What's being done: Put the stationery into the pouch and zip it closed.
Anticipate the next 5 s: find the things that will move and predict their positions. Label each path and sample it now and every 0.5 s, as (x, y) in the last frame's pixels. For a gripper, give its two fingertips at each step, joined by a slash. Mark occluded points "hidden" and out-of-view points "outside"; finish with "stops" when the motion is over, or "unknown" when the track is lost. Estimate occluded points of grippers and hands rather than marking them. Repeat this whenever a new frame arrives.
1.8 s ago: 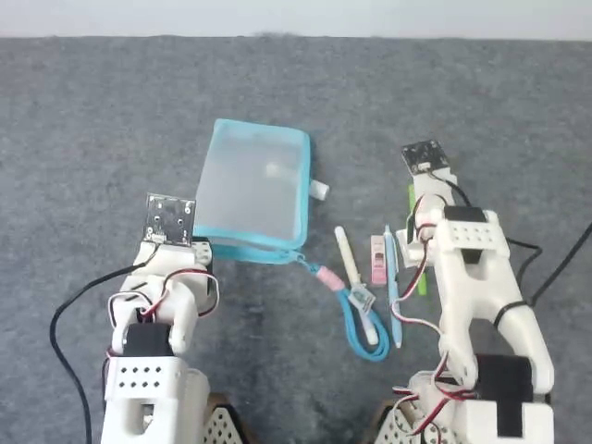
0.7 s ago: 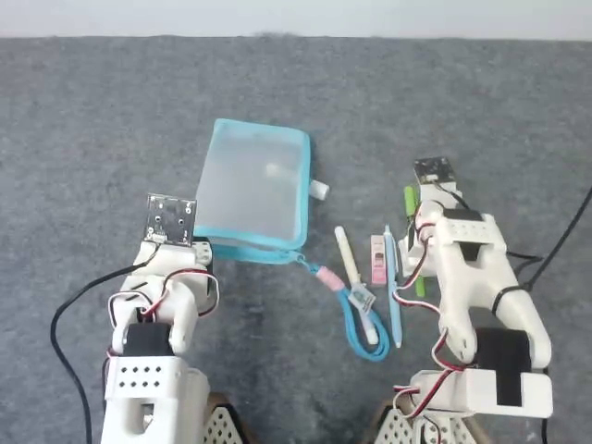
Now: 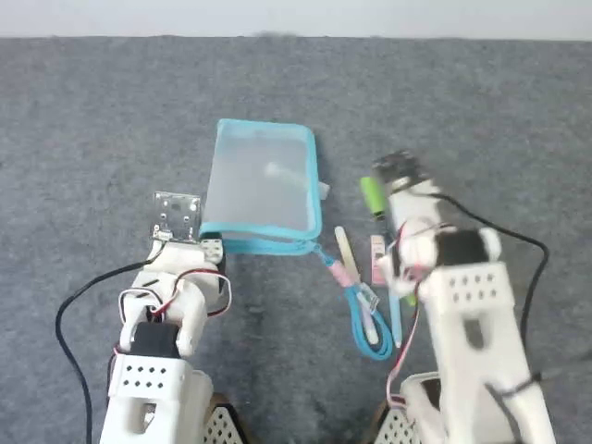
translucent blue zipper pouch: (264, 186) (269, 182) (269, 182) (266, 181) (252, 173) (250, 172) (240, 181) (266, 183) (231, 181) stops
green and black marker: (390, 241) (332, 295) (323, 278) (306, 240) (301, 192) (292, 186) (270, 207) (299, 205) (268, 173) stops
left gripper: (204, 228)/(211, 230) (209, 222)/(216, 225) (209, 222)/(216, 225) (213, 224)/(220, 227) (214, 221)/(221, 224) (214, 220)/(221, 223) (186, 221)/(193, 224) (228, 225)/(235, 228) (178, 221)/(185, 224) stops
right gripper: (381, 232)/(392, 228) (315, 291)/(323, 282) (308, 275)/(316, 265) (296, 237)/(305, 228) (291, 191)/(302, 184) (283, 186)/(297, 177) (278, 173)/(302, 162) (340, 191)/(364, 184) (365, 254)/(388, 249) (368, 267)/(390, 261) (389, 254)/(403, 252)

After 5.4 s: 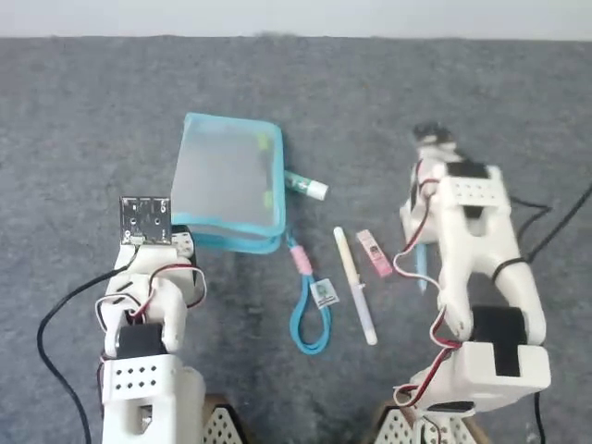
translucent blue zipper pouch: (228, 183) (233, 181) (234, 181) (235, 180) (236, 182) (238, 182) (240, 181) (245, 180) (253, 180) (262, 180) (256, 177)
green and black marker: (265, 173) (268, 170) (269, 170) (269, 170) (270, 170) (271, 170) (272, 169) (277, 168) (286, 168) (295, 168) (289, 162)
light blue pen: (419, 232) (402, 221) (395, 221) (388, 221) (392, 222) (376, 223) (346, 224) (322, 224) (306, 221) (291, 218) (284, 202)
left gripper: (174, 220)/(181, 223) (179, 219)/(186, 222) (180, 219)/(188, 222) (182, 219)/(190, 222) (184, 221)/(191, 224) (186, 222)/(193, 225) (189, 221)/(196, 224) (195, 221)/(203, 224) (207, 223)/(214, 226) (218, 224)/(225, 227) (222, 223)/(230, 227)
right gripper: (413, 212)/(425, 211) (404, 202)/(427, 200) (391, 207)/(413, 203) (377, 212)/(400, 206) (384, 217)/(399, 214) (370, 223)/(382, 219) (344, 229)/(354, 223) (320, 231)/(330, 223) (303, 225)/(312, 217) (285, 219)/(294, 211) (276, 203)/(288, 194)

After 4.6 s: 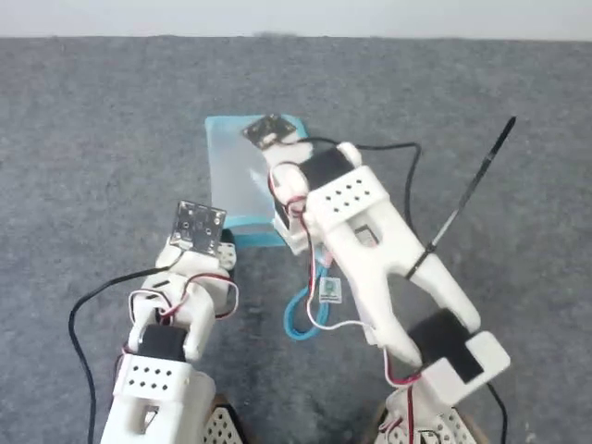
translucent blue zipper pouch: (264, 180) (254, 176) (249, 174) (250, 179) (249, 185) (248, 189) (246, 188) stops
green and black marker: (297, 168) (287, 160) (281, 159) (284, 168) (288, 173) (288, 176) (286, 176) stops
light blue pen: (288, 217) (284, 198) (278, 190) (272, 197) (269, 203) (268, 205) (269, 202) (270, 199) stops
left gripper: (220, 224)/(228, 228) (223, 223)/(230, 227) (219, 222)/(227, 226) (206, 222)/(213, 225) (193, 224)/(200, 226) (186, 225)/(193, 228) (188, 225)/(195, 228) stops
right gripper: (281, 217)/(290, 210) (274, 199)/(288, 190) (272, 185)/(290, 174) (291, 193)/(313, 182) (332, 224)/(355, 215) (356, 244)/(378, 235) (354, 245)/(377, 236) (353, 246)/(375, 236) (356, 246)/(377, 237) (363, 252)/(382, 243) (374, 254)/(390, 247)

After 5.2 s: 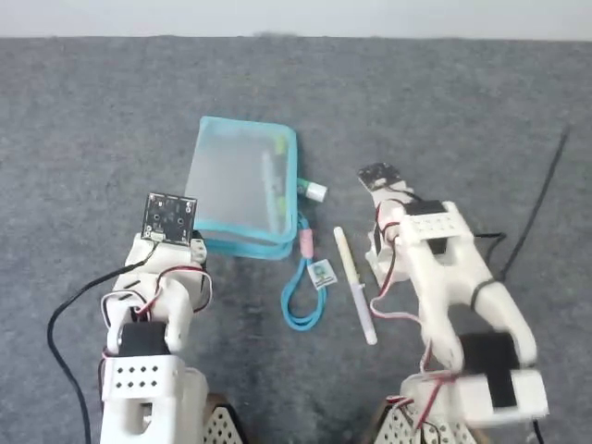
translucent blue zipper pouch: (243, 188) (243, 187) (263, 181) (266, 180) (265, 179) (267, 180) (262, 181) stops
green and black marker: (281, 175) (281, 175) (297, 169) stops
light blue pen: (271, 197) (271, 197) (288, 189) hidden hidden (292, 184) stops
small pink rectangular case: (388, 249) (317, 253) hidden hidden hidden (271, 154) stops
cream and lilac pen: (356, 286) (356, 286) (356, 286) (356, 286) (356, 286) (356, 286) (356, 286) (358, 286) (368, 282) (392, 247) (404, 228)
left gripper: (191, 226)/(198, 228) (189, 223)/(196, 226) (217, 222)/(225, 226) (230, 223)/(237, 226) (235, 224)/(242, 228) (234, 223)/(241, 227) (217, 223)/(225, 227) stops
right gripper: (381, 252)/(396, 245) (314, 262)/(327, 253) (284, 243)/(296, 232) (270, 217)/(282, 208) (264, 211)/(278, 200) (302, 185)/(325, 174) (335, 240)/(358, 229) (345, 273)/(361, 266) (359, 277)/(371, 272) (384, 240)/(396, 236) (397, 223)/(410, 220)

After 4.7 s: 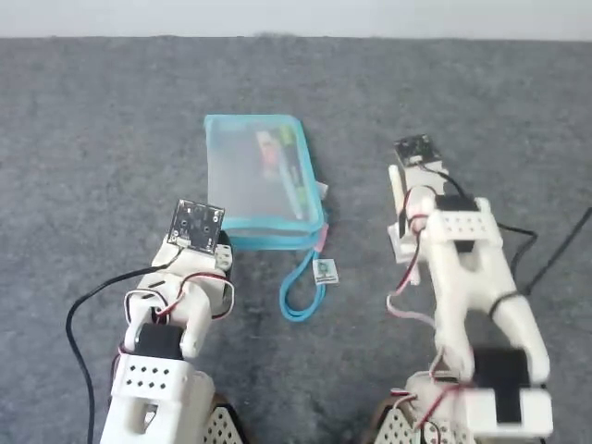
translucent blue zipper pouch: (262, 182) (262, 182) (262, 182) (262, 182) (262, 182) (262, 182) (262, 182) (243, 177) (243, 177) (220, 180) (202, 182)
green and black marker: (295, 166) (295, 166) (295, 166) (295, 166) (295, 166) (295, 166) (295, 166) hidden hidden hidden (240, 165)
light blue pen: (290, 184) (290, 184) (290, 184) (290, 184) (290, 184) (290, 184) (290, 184) hidden hidden hidden (231, 171)
small pink rectangular case: (268, 154) (268, 154) (268, 154) (268, 154) (268, 154) (268, 154) (268, 154) (246, 146) (240, 146) (223, 145) (210, 144)
cream and lilac pen: (404, 225) (405, 231) (405, 237) (405, 241) (366, 261) (316, 285) (298, 250) (279, 204) (268, 188) (241, 187) (220, 186)
left gripper: (216, 226)/(224, 229) (216, 226)/(224, 229) (216, 226)/(224, 229) (216, 226)/(224, 229) (216, 226)/(224, 229) (216, 226)/(224, 229) (217, 228)/(225, 231) (215, 224)/(222, 228) (216, 225)/(223, 228) (177, 224)/(185, 226) (147, 223)/(155, 224)
right gripper: (397, 217)/(409, 215) (397, 226)/(411, 223) (397, 235)/(413, 231) (398, 240)/(411, 237) (359, 261)/(369, 255) (310, 288)/(317, 277) (292, 253)/(302, 245) (272, 205)/(283, 196) (247, 173)/(268, 160) (272, 178)/(289, 162) (292, 185)/(305, 166)

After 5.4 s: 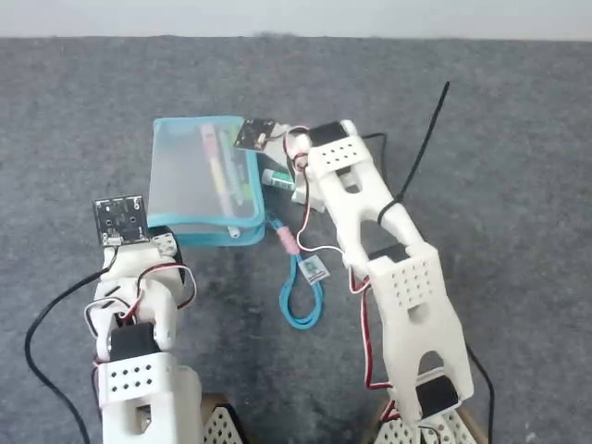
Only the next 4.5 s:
translucent blue zipper pouch: (205, 181) (217, 177) (259, 179) (258, 179) (253, 179) (253, 179) (253, 179) (253, 179) (253, 179) (248, 177)
green and black marker: (242, 164) (249, 160) (288, 161) (287, 161) (286, 162) (286, 162) (286, 162) (286, 162) (286, 162) hidden
light blue pen: (232, 169) (240, 166) (280, 167) (280, 167) (277, 167) (277, 167) (277, 167) (277, 167) (277, 167) hidden
small pink rectangular case: (210, 143) (215, 140) (253, 138) (253, 138) (253, 138) (253, 138) (253, 138) (253, 138) (253, 138) (234, 142)
cream and lilac pen: (221, 184) (233, 181) (278, 189) (277, 189) (274, 189) (274, 189) (274, 189) (274, 189) (274, 189) (264, 186)
green and white glue stick: (294, 184) (317, 196) (346, 186) (333, 240) (305, 269) (300, 263) (288, 253) (265, 262) (274, 248) hidden
left gripper: (151, 222)/(159, 223) (171, 219)/(179, 221) (231, 226)/(239, 229) (231, 225)/(238, 229) (225, 225)/(232, 228) (225, 225)/(232, 228) (225, 225)/(232, 228) (225, 225)/(232, 228) (225, 225)/(232, 228) (230, 225)/(237, 229)
right gripper: (296, 195)/(302, 176) (315, 205)/(326, 191) (341, 194)/(355, 184) (328, 248)/(343, 238) (301, 278)/(314, 265) (297, 272)/(310, 259) (284, 262)/(297, 249) (264, 272)/(276, 258) (268, 256)/(280, 242) (263, 212)/(277, 201)

